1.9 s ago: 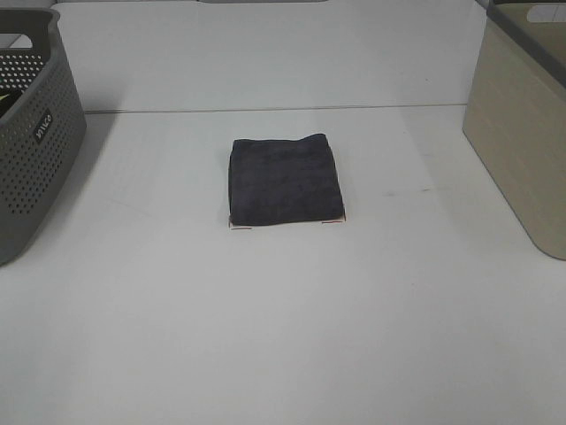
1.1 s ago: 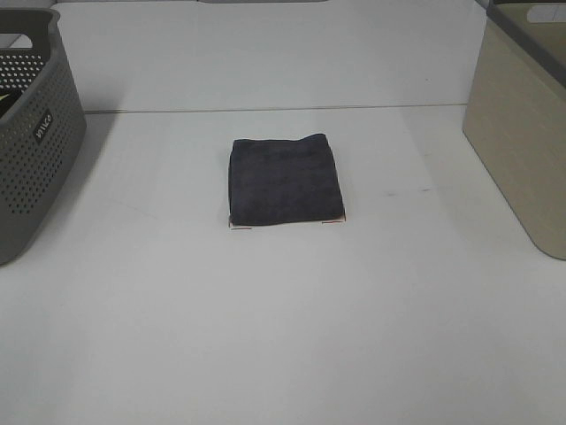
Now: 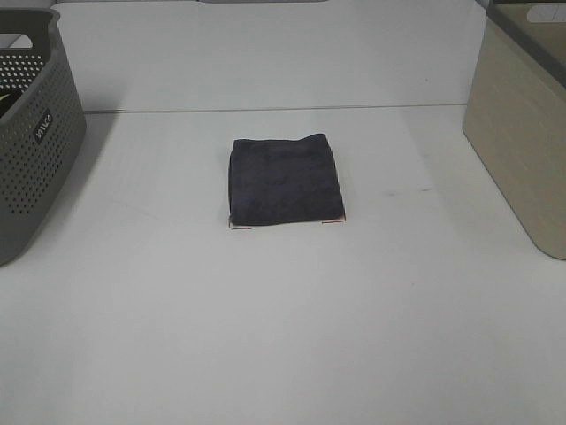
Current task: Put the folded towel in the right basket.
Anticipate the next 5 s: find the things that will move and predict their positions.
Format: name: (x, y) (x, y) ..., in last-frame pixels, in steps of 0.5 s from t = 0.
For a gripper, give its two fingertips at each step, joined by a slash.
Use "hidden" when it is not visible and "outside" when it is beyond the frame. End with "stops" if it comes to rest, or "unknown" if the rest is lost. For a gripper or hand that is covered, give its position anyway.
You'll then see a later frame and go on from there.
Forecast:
black robot gripper: outside outside outside outside outside outside outside (385, 69)/(434, 69) (326, 115)/(372, 124) (317, 146)/(358, 162) (315, 154)/(347, 169)

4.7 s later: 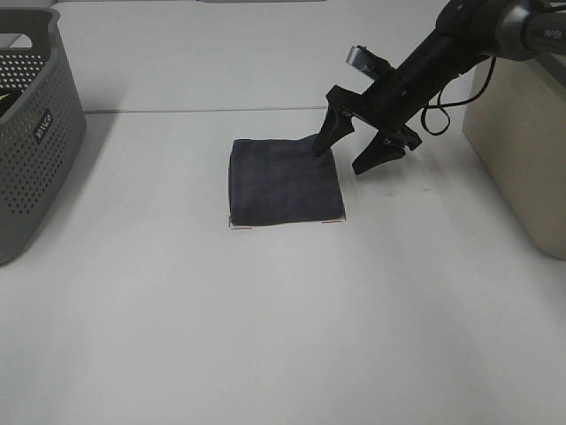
dark grey folded towel: (285, 181) (285, 177) (285, 173) (291, 164) (376, 80) (421, 35) hidden hidden hidden hidden hidden
black robot gripper: (317, 155)/(356, 174) (314, 153)/(342, 167) (312, 152)/(327, 160) (310, 151)/(314, 153) outside outside outside outside outside outside outside

